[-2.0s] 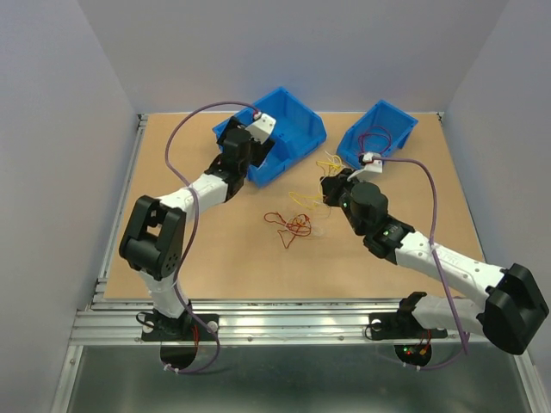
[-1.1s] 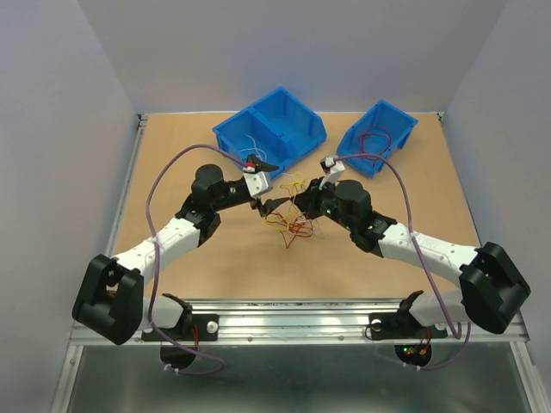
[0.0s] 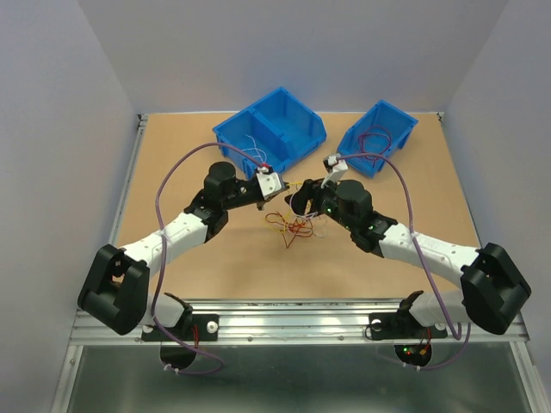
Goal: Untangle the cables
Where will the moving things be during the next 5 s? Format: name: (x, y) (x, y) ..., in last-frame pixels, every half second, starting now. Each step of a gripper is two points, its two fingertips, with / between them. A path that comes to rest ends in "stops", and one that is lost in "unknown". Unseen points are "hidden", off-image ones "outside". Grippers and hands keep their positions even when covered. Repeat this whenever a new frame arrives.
thick yellow cable: (291, 206) (292, 204) (290, 202) (288, 198) (286, 195) (281, 187) (273, 175) (274, 178) (271, 172) (253, 154) (256, 137)
white cable: (302, 209) (304, 205) (302, 202) (298, 200) (296, 198) (292, 193) (286, 186) (286, 187) (290, 178) (326, 161) (373, 166)
robot's left gripper: (290, 186)/(290, 186) (290, 185)/(290, 185) (289, 185)/(289, 185) (280, 173)/(280, 173) (282, 176)/(282, 176) (278, 169)/(278, 169) (264, 157)/(264, 157) (269, 163)/(269, 163) (269, 164)/(269, 164) (225, 139)/(225, 139) (237, 119)/(237, 119)
robot's right gripper: (286, 196)/(301, 191) (316, 173)/(328, 174) (310, 181)/(327, 182) (306, 186)/(326, 188) (306, 180)/(328, 184) (306, 192)/(309, 192) (307, 186)/(317, 188) (303, 183)/(321, 183) (314, 183)/(314, 183) (372, 164)/(372, 164) (376, 166)/(376, 166)

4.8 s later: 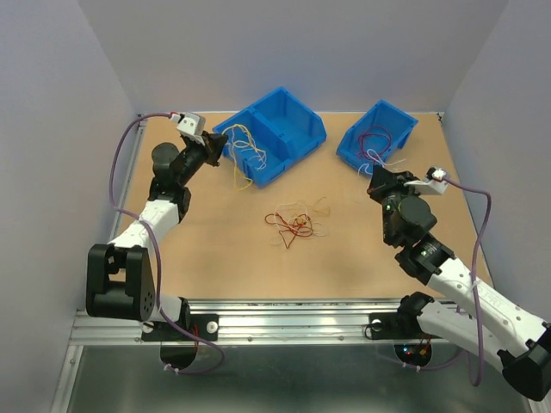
thick yellow cable: (241, 149) (277, 120) (306, 107) (296, 134) (294, 132) stops
white cable: (375, 163) (369, 171) (362, 177) (359, 178) (341, 191) (303, 178) (265, 147) (258, 151) (252, 155) stops
robot's left gripper: (227, 135)/(227, 135) (263, 92)/(263, 92) (293, 68)/(293, 68) (266, 109)/(281, 117) (235, 108)/(260, 124) (199, 147)/(227, 152) (187, 141)/(216, 142) (192, 140)/(220, 143) (200, 140)/(227, 146) stops
robot's right gripper: (378, 164)/(378, 164) (377, 166)/(377, 166) (376, 166)/(376, 166) (371, 166)/(371, 166) (350, 174)/(350, 174) (312, 159)/(312, 159) (250, 115)/(272, 112) (287, 123)/(306, 124) (317, 139)/(333, 144) (320, 157)/(320, 157) (320, 148)/(320, 148)

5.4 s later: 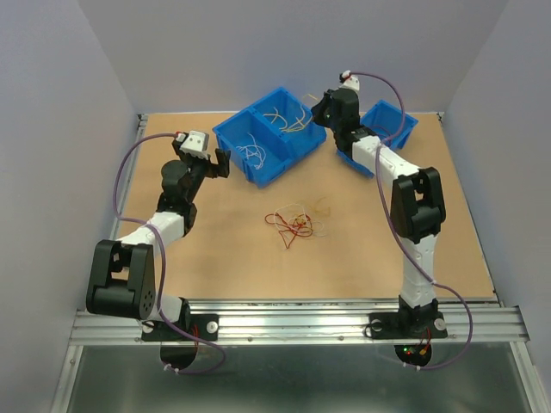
white cable: (299, 223) (299, 223) (299, 223) (299, 223) (299, 223) (299, 223) (299, 223) (298, 221) (290, 212) (277, 191) (283, 180)
thin orange-yellow cable: (313, 213) (313, 213) (313, 213) (313, 213) (313, 213) (313, 213) (313, 213) (313, 213) (306, 208) (283, 197) (289, 194)
red cable: (292, 227) (292, 227) (292, 227) (292, 227) (292, 227) (292, 227) (292, 227) (292, 227) (288, 222) (273, 210) (278, 215)
robot's left gripper: (202, 144)/(229, 151) (202, 142)/(229, 149) (201, 143)/(228, 149) (229, 146)/(252, 162) (277, 180)/(290, 204) (284, 186)/(293, 203) (280, 188)/(289, 205) (283, 204)/(284, 207) (274, 188)/(274, 188) (272, 178)/(272, 178) (280, 159)/(280, 159)
robot's right gripper: (314, 109)/(314, 109) (296, 100)/(309, 104) (299, 111)/(316, 114) (309, 143)/(325, 146) (326, 179)/(344, 184) (338, 173)/(355, 179) (338, 174)/(355, 180) (338, 175)/(355, 181) (329, 181)/(345, 186) (304, 189)/(317, 190) (305, 192)/(317, 192)

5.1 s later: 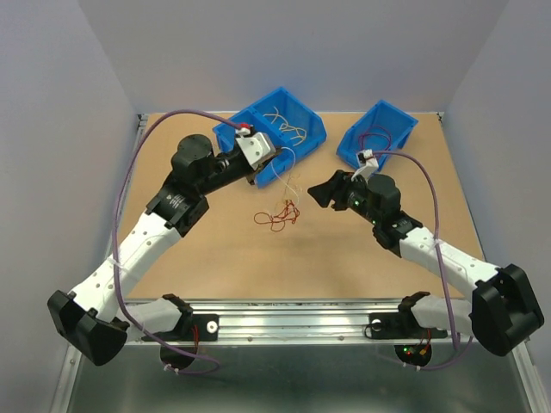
white cable: (285, 177) (302, 191) (296, 196) (287, 187) (283, 183) (285, 185) (289, 188) (285, 184) (281, 180) (281, 183) (284, 189)
thin orange-yellow cable: (290, 193) (318, 220) (315, 221) (301, 222) (301, 220) (301, 221) (303, 219) (300, 220) (296, 220) stops
red cable: (280, 216) (309, 245) stops
robot's left gripper: (282, 149)/(282, 149) (291, 167)/(291, 167) (279, 169)/(279, 169) (272, 159)/(272, 159) (266, 156)/(266, 156) (269, 158)/(269, 158) (279, 170)/(279, 170) (265, 152)/(265, 152) (264, 153)/(264, 153) (268, 158)/(268, 158) (274, 169)/(274, 169)
robot's right gripper: (307, 190)/(320, 189) (314, 185)/(327, 184) (318, 182)/(331, 181) (301, 199)/(312, 197) (295, 207)/(304, 205) (299, 199)/(299, 199) (327, 172)/(330, 170) (302, 193)/(320, 187) (295, 198)/(312, 190) (276, 201)/(293, 190) (285, 191)/(286, 191)

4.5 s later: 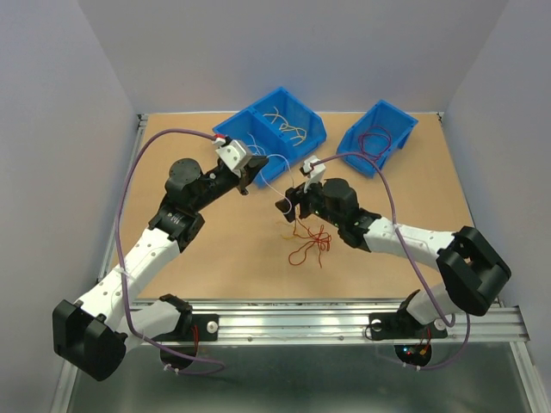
white cable: (281, 183) (284, 189) (290, 184) (300, 197) (303, 204) (297, 206) (289, 205) (277, 212) (272, 206) (268, 207) (266, 211)
thin orange-yellow cable: (294, 222) (294, 220) (302, 206) (294, 220) (300, 229) (298, 229) (294, 217) (287, 206) (282, 196) (282, 196) (285, 202)
robot's left gripper: (268, 158)/(268, 158) (274, 169)/(274, 169) (269, 162)/(272, 166) (275, 164)/(286, 191) (283, 173)/(292, 199) (294, 182)/(300, 207) (303, 194)/(303, 194) (294, 186)/(294, 186) (286, 177)/(286, 177) (287, 178)/(287, 178) (290, 184)/(290, 184)
robot's right gripper: (276, 201)/(293, 190) (286, 190)/(286, 190) (319, 169)/(319, 169) (304, 183)/(304, 183) (301, 186)/(301, 186) (295, 190)/(295, 190) (293, 190)/(293, 190) (292, 191)/(308, 183) (282, 202)/(299, 193) (275, 206)/(291, 195) (268, 211)/(284, 198)

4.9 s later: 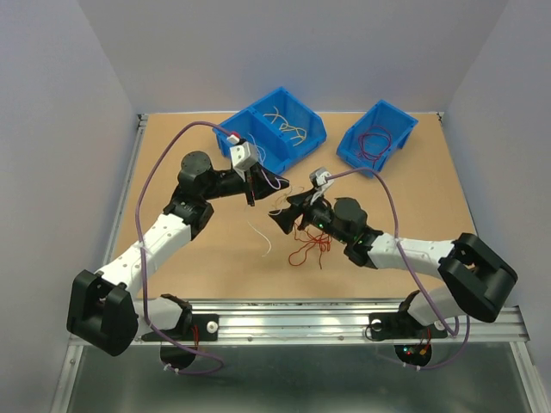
white cable: (266, 211) (265, 214) (254, 183) (237, 164) (213, 162) (201, 154) (233, 146) (253, 142) (257, 139) (270, 156) (259, 144)
thin orange-yellow cable: (285, 201) (287, 209) (291, 192) (330, 193) (337, 198) stops
robot's left gripper: (289, 183)/(289, 183) (291, 187)/(291, 187) (257, 155)/(257, 155) (207, 136)/(207, 136) (178, 137)/(178, 137) (193, 131)/(193, 131) (226, 116)/(226, 116) (248, 113)/(248, 113) (245, 121)/(245, 121) (263, 142)/(263, 142) (247, 129)/(247, 129)
robot's right gripper: (269, 211)/(285, 198) (271, 211)/(271, 211) (290, 192)/(290, 192) (335, 183)/(335, 183) (343, 186)/(343, 186) (342, 189)/(342, 189) (342, 188)/(342, 188) (342, 185)/(342, 185) (341, 186)/(341, 186) stops

